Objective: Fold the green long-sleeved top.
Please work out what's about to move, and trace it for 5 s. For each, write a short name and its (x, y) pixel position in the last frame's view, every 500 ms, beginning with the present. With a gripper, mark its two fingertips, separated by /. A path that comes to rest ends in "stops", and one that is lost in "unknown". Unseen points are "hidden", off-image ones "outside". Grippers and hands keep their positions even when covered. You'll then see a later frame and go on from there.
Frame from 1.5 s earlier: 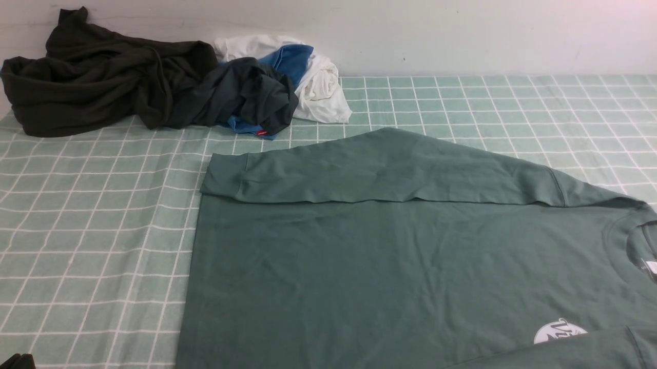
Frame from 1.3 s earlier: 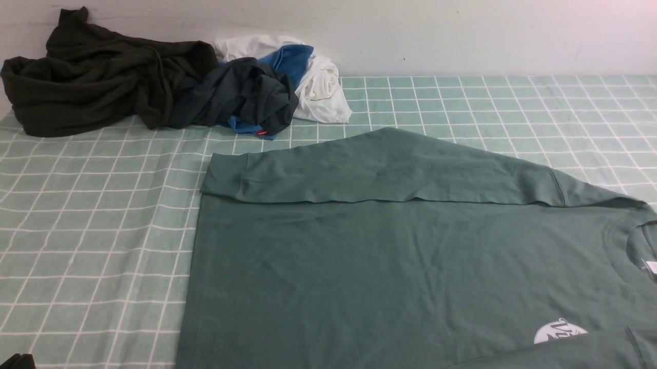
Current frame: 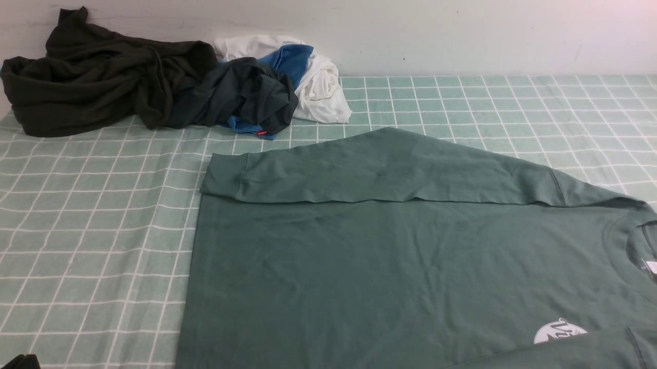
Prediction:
robot's left gripper: (34, 368)/(34, 368) (81, 358)/(81, 358) (63, 338)/(63, 338) (81, 310)/(81, 310) outside outside (225, 345)/(226, 347) (270, 217)/(271, 218) (253, 221)/(260, 229) (196, 160)/(225, 168) (207, 175)/(228, 179)
robot's right gripper: outside outside outside outside outside (585, 364)/(585, 364) (577, 335)/(577, 335) (613, 317)/(613, 317) (640, 306)/(640, 306) (630, 285)/(630, 285) (629, 285)/(629, 285)

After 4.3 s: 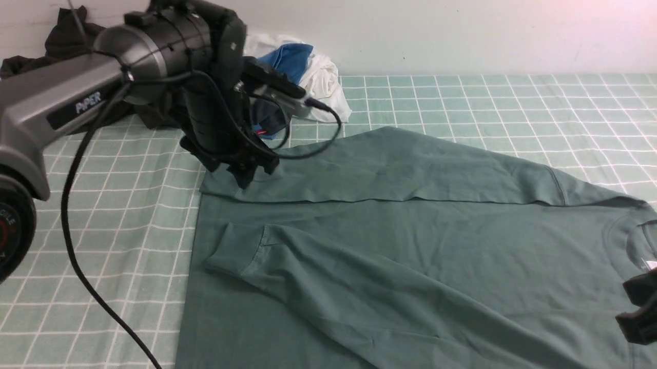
robot's left gripper: (218, 168)/(245, 183) (200, 171)/(228, 175) (217, 177)/(219, 177) (203, 177)/(209, 179) (204, 187)/(223, 191) (213, 176)/(215, 177) (275, 149)/(278, 150) (223, 259)/(226, 260) (197, 347)/(222, 358) outside outside
robot's right gripper: (634, 293)/(634, 293) (629, 285)/(629, 285) (628, 286)/(628, 286) (629, 289)/(629, 289) (630, 293)/(630, 293) (632, 297)/(632, 297) (633, 291)/(633, 291) (613, 313)/(613, 313) (633, 344)/(633, 344) (618, 339)/(618, 339) (614, 334)/(614, 334)

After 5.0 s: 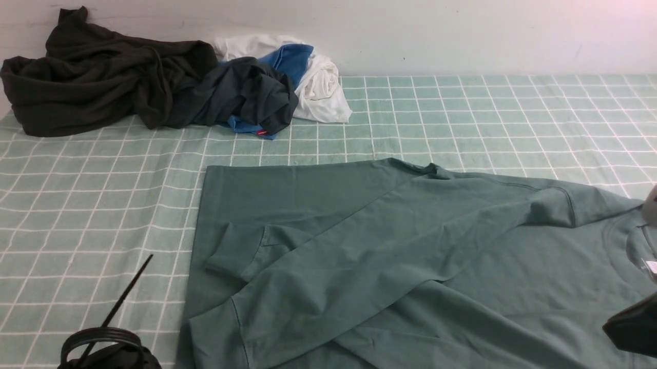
green long-sleeved top: (411, 277) (409, 277) (403, 280) (398, 282) (396, 283) (382, 275) (359, 261) (382, 231) (390, 234) stops
robot's left gripper: outside outside outside outside outside outside (147, 298)/(148, 299) (181, 153)/(182, 154) (196, 161)/(199, 164) (190, 156)/(208, 166) (180, 152)/(180, 152)
robot's right gripper: (614, 334)/(614, 334) (615, 338)/(615, 338) (616, 341)/(616, 341) outside outside outside (545, 256)/(545, 253) (510, 175)/(511, 173) (480, 167)/(491, 156) (417, 201)/(436, 189) (484, 142)/(507, 140)

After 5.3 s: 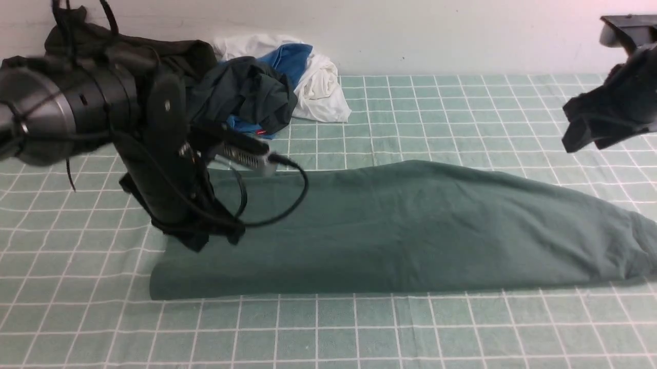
green long-sleeved top: (390, 232) (390, 232) (390, 232) (390, 232) (381, 224) (368, 219) (350, 228) (333, 237) stops
robot's left gripper: (198, 238)/(198, 238) (189, 293)/(189, 293) (189, 293)/(189, 293) (189, 292)/(189, 292) (152, 215)/(152, 215) (49, 195)/(49, 195) (4, 226)/(4, 226) (6, 270)/(7, 270) outside outside outside
robot's right gripper: (560, 146)/(586, 144) (638, 234)/outside (627, 255)/outside (631, 255)/(642, 256) outside (378, 113)/(382, 111) (236, 197)/(244, 193) (300, 174)/(322, 155) (429, 171)/(431, 168) (614, 155)/(614, 155) (637, 161)/(637, 161)

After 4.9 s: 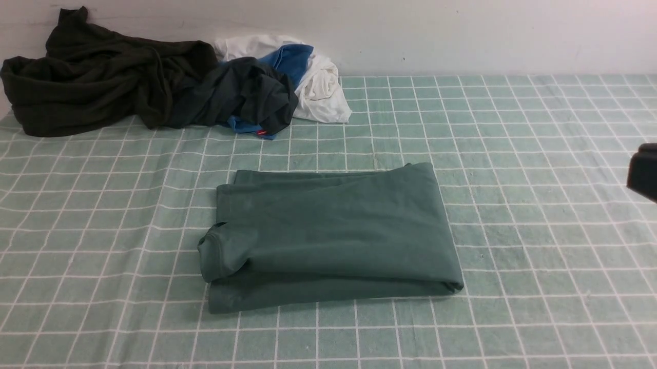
robot's left gripper: outside outside outside outside outside outside outside outside (5, 367)/(5, 367) stops
robot's right gripper: (635, 163)/(635, 163) (615, 185)/(615, 185) outside outside stops

